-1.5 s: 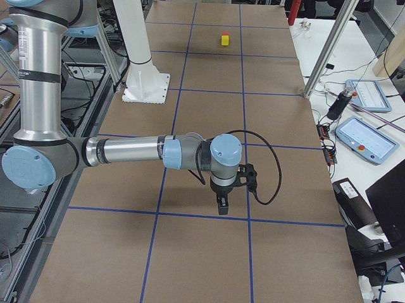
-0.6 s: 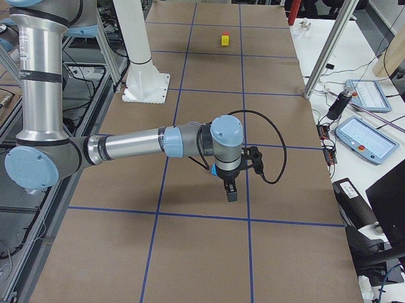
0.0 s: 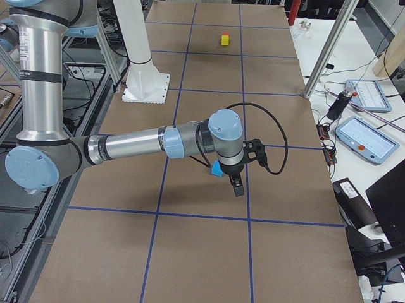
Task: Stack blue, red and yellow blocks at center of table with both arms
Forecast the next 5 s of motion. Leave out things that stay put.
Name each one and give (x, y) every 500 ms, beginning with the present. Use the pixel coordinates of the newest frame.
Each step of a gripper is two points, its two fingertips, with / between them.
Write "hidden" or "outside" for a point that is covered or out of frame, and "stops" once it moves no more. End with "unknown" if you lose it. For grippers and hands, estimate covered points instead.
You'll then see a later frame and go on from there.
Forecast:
blue block: (218, 169) (218, 169) (218, 169) (218, 169) (218, 169) (217, 170) (219, 165) (227, 137) (235, 109) (235, 98) (232, 92)
robot's right gripper: (232, 171)/(239, 192) (234, 159)/(237, 180) (231, 151)/(233, 170) (225, 152)/(223, 168) (220, 157)/(215, 171) (219, 163)/(215, 177) (218, 164)/(216, 173) (227, 140)/(226, 148) (234, 106)/(235, 113) (234, 88)/(234, 94) (230, 87)/(230, 92)

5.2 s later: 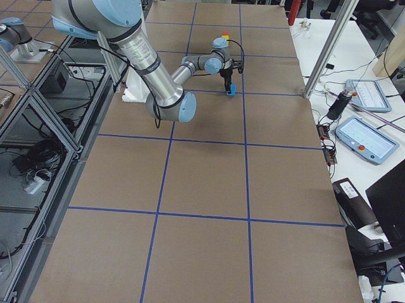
robot's left gripper: outside outside outside (239, 8)/(233, 14) (234, 24)/(231, 30) (234, 29)/(227, 35) (235, 31)/(223, 34) (231, 35)/(220, 37) (231, 39)/(220, 41) stops
robot's right gripper: (230, 86)/(230, 93) (236, 79)/(235, 89) (259, 81)/(260, 93) (268, 104)/(274, 118) (267, 121)/(275, 136) (267, 123)/(275, 139) (266, 126)/(274, 142) (266, 129)/(273, 145) stops

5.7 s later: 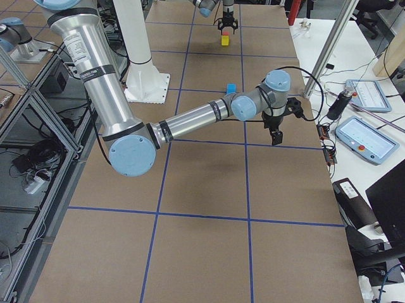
red block: (225, 37) (226, 36) (227, 35) (233, 29) (241, 22) (245, 24) (239, 46) (235, 63) (233, 73) (232, 78) (232, 83)
robot's left gripper: (233, 34)/(222, 35) (232, 34)/(221, 34) (230, 35)/(223, 35) (238, 22)/(231, 23) (245, 11)/(240, 14) (244, 21)/(242, 24) (235, 44)/(235, 48) (230, 63)/(231, 68) (230, 70)/(232, 75) (231, 73)/(232, 79) (229, 79)/(229, 85)
robot's right gripper: (267, 128)/(274, 144) (267, 128)/(274, 144) (267, 129)/(274, 144) (266, 129)/(274, 145) (266, 130)/(273, 145) (266, 130)/(273, 146) (266, 130)/(273, 146) (265, 132)/(272, 148) (260, 150)/(266, 168) (243, 169)/(247, 188) (239, 172)/(244, 191)

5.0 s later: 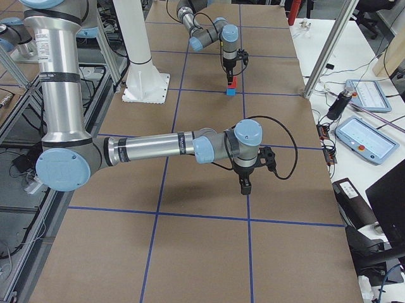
robot's left gripper: (229, 79)/(230, 85) (229, 80)/(229, 86) (229, 80)/(229, 85) (229, 76)/(229, 85) (235, 62)/(233, 71) (232, 40)/(228, 48) (224, 32)/(219, 38) (220, 31)/(217, 38) (223, 36)/(221, 43) (226, 34)/(224, 41) (227, 36)/(225, 43)

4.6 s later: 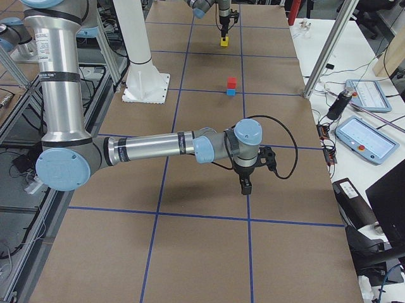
yellow block: (224, 41) (224, 41) (225, 39) (227, 37) (229, 42) (231, 53) (234, 66) (234, 74) (232, 75) stops
robot's left gripper: (226, 34)/(224, 41) (227, 36)/(225, 43) (227, 38)/(226, 43) (229, 36)/(227, 40) (232, 39)/(231, 43) (233, 56)/(233, 61) (237, 68)/(237, 73) (236, 72)/(236, 78) stops

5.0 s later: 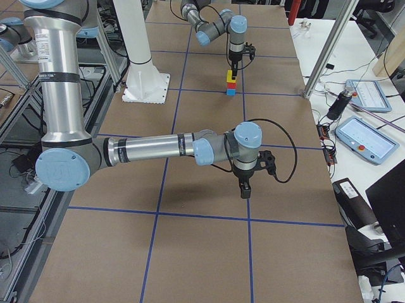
robot's left gripper: (233, 74)/(233, 80) (233, 74)/(233, 80) (234, 74)/(233, 80) (234, 72)/(234, 80) (236, 63)/(236, 72) (241, 32)/(237, 40) (241, 6)/(237, 13) outside outside stops
robot's right gripper: (239, 176)/(244, 196) (239, 176)/(244, 196) (239, 176)/(244, 196) (239, 176)/(244, 196) (239, 177)/(243, 196) (232, 186)/(235, 206) (227, 194)/(229, 215) (232, 196)/(232, 218) (238, 195)/(238, 217) stops

